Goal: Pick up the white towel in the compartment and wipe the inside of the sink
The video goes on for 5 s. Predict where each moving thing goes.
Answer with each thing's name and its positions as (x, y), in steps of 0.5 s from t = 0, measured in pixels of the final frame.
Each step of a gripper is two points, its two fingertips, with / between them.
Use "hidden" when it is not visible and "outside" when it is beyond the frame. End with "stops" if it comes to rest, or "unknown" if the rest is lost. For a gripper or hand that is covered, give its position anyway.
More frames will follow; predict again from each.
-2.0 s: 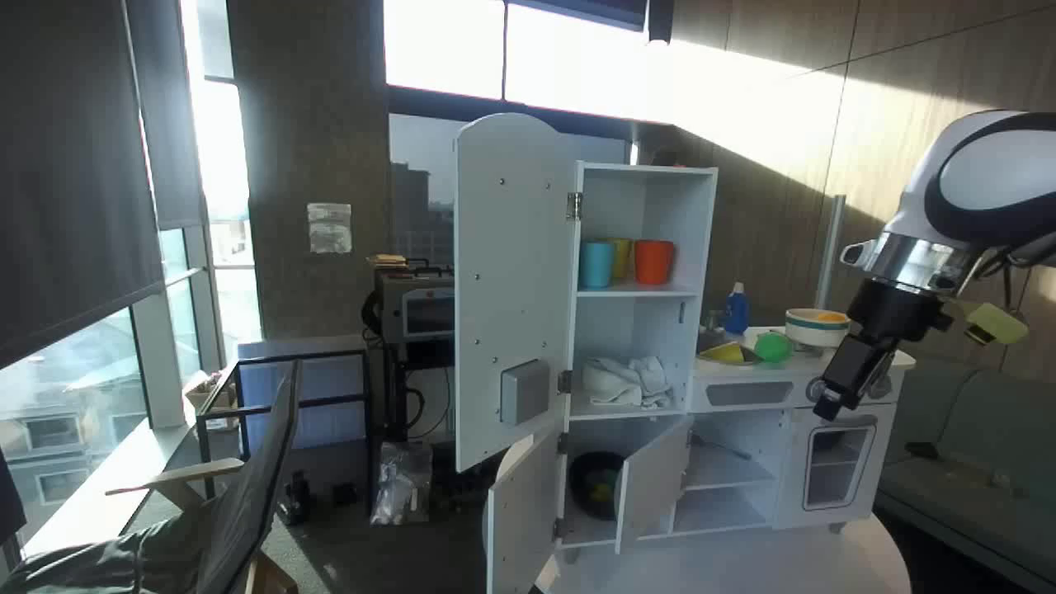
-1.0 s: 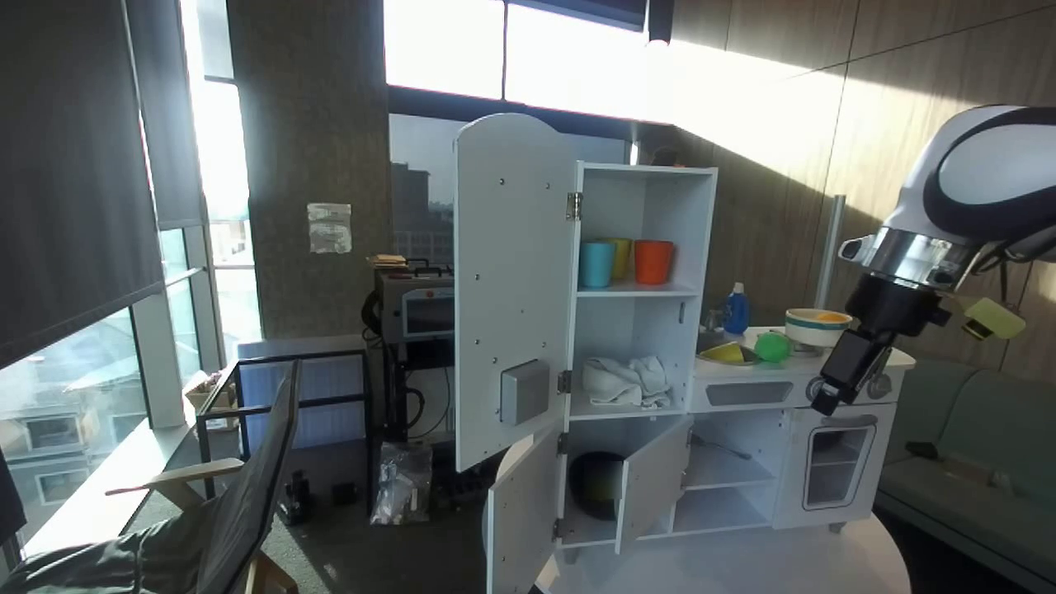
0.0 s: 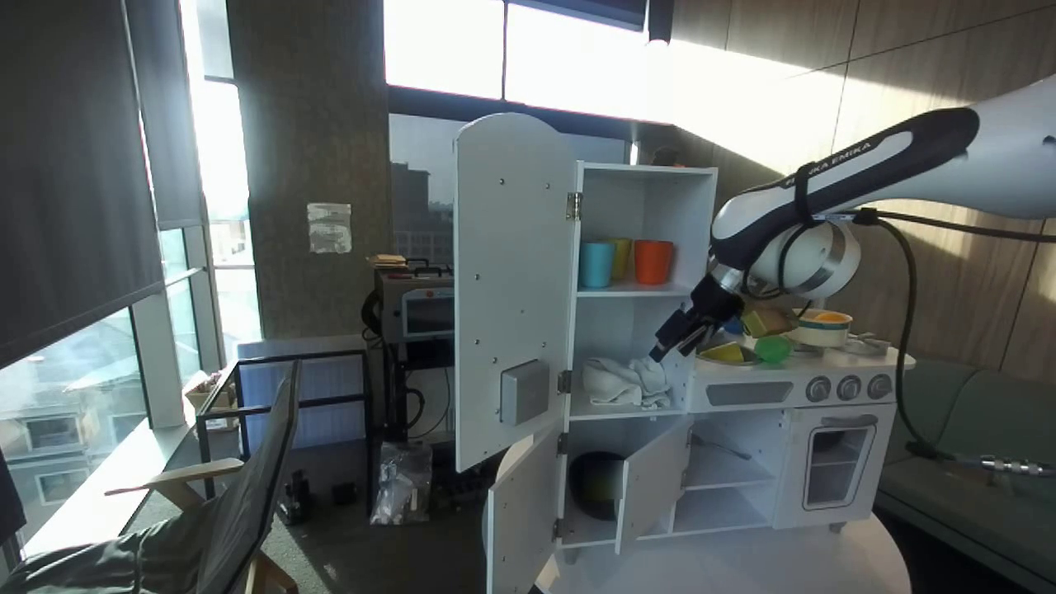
white towel: (625, 383) (625, 383) (625, 383) (625, 383) (625, 383) (625, 383) (625, 383) (627, 384) (628, 387) (643, 389) (679, 394)
gripper: (683, 351)/(657, 358) (648, 382)/(624, 389) (647, 398)/(625, 407) (638, 405)/(617, 418) (638, 381)/(613, 394) (641, 390)/(617, 408) (627, 389)/(615, 399) (627, 397)/(626, 398) (629, 393)/(628, 394) (658, 382)/(657, 382) (690, 351)/(689, 352)

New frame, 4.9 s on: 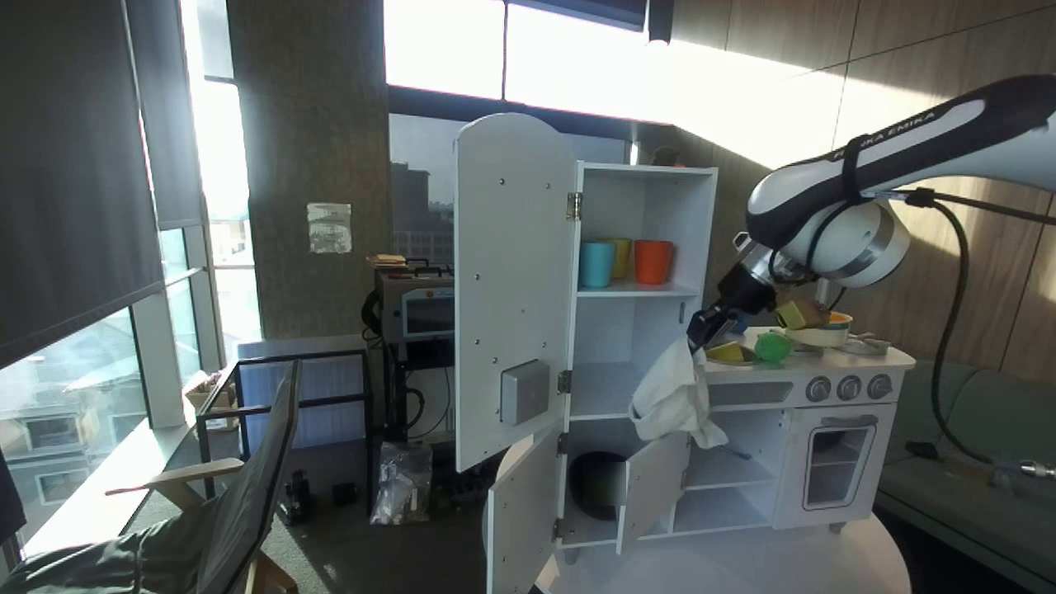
white towel: (673, 398) (715, 373) (771, 375) (768, 328) (757, 305) (748, 309) (747, 327) (745, 345) (743, 353) stops
gripper: (685, 357)/(684, 357) (734, 321)/(733, 321) (782, 271)/(781, 270) (787, 215)/(786, 215) (771, 182)/(769, 182) (729, 223)/(728, 223) (723, 258)/(721, 258) (729, 321)/(728, 321) (745, 348)/(744, 348) (757, 326)/(738, 329) (759, 304)/(723, 311)

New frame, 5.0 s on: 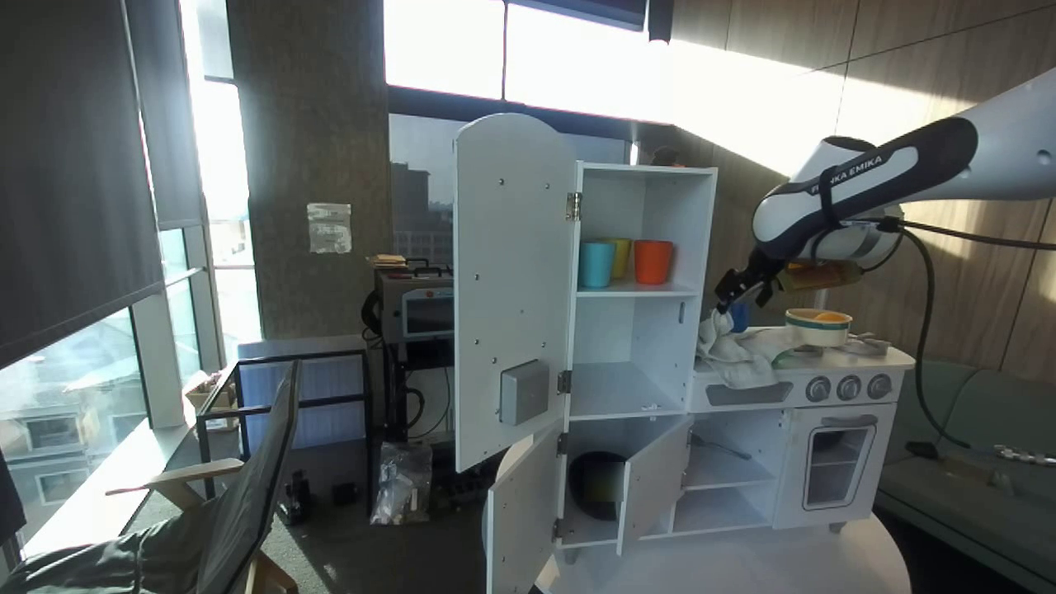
gripper: (759, 304)/(723, 311) (746, 294)/(711, 302) (741, 324)/(707, 331) (746, 338)/(711, 341) (747, 338)/(714, 341) (745, 345)/(717, 346) (726, 353)/(718, 352) (719, 354)/(712, 353) stops

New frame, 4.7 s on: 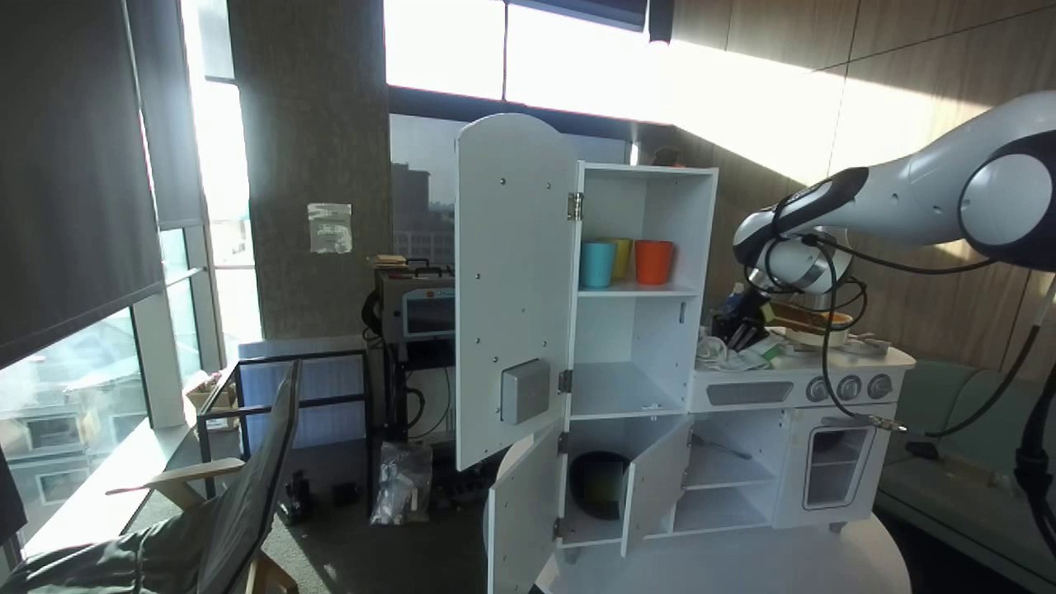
white towel: (738, 351) (739, 350) (737, 351) (736, 349) (737, 342) (734, 348) (732, 348) (738, 341) (745, 316) (754, 303) (760, 330)
gripper: (722, 359)/(716, 358) (719, 354)/(713, 353) (727, 359)/(720, 357) (714, 354)/(709, 353) (727, 335)/(721, 335) (709, 347)/(704, 346) (709, 351)/(704, 350) (726, 339)/(721, 338) (738, 300)/(733, 299) (743, 280)/(738, 279) (763, 310)/(757, 310)

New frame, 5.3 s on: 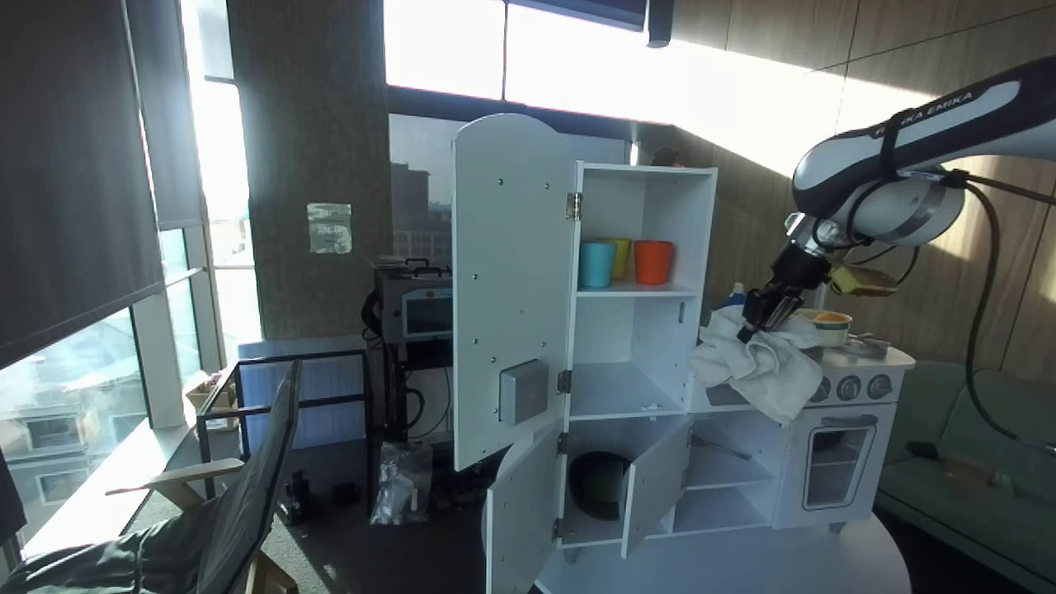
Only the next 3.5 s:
white towel: (757, 361) (710, 388) (673, 382) (643, 374) (634, 380) (631, 388) stops
gripper: (750, 340)/(745, 341) (703, 366)/(700, 368) (654, 372)/(651, 375) (636, 360)/(633, 364) (629, 366)/(626, 371) (641, 352)/(627, 368) (653, 363)/(635, 378) (703, 354)/(685, 361)

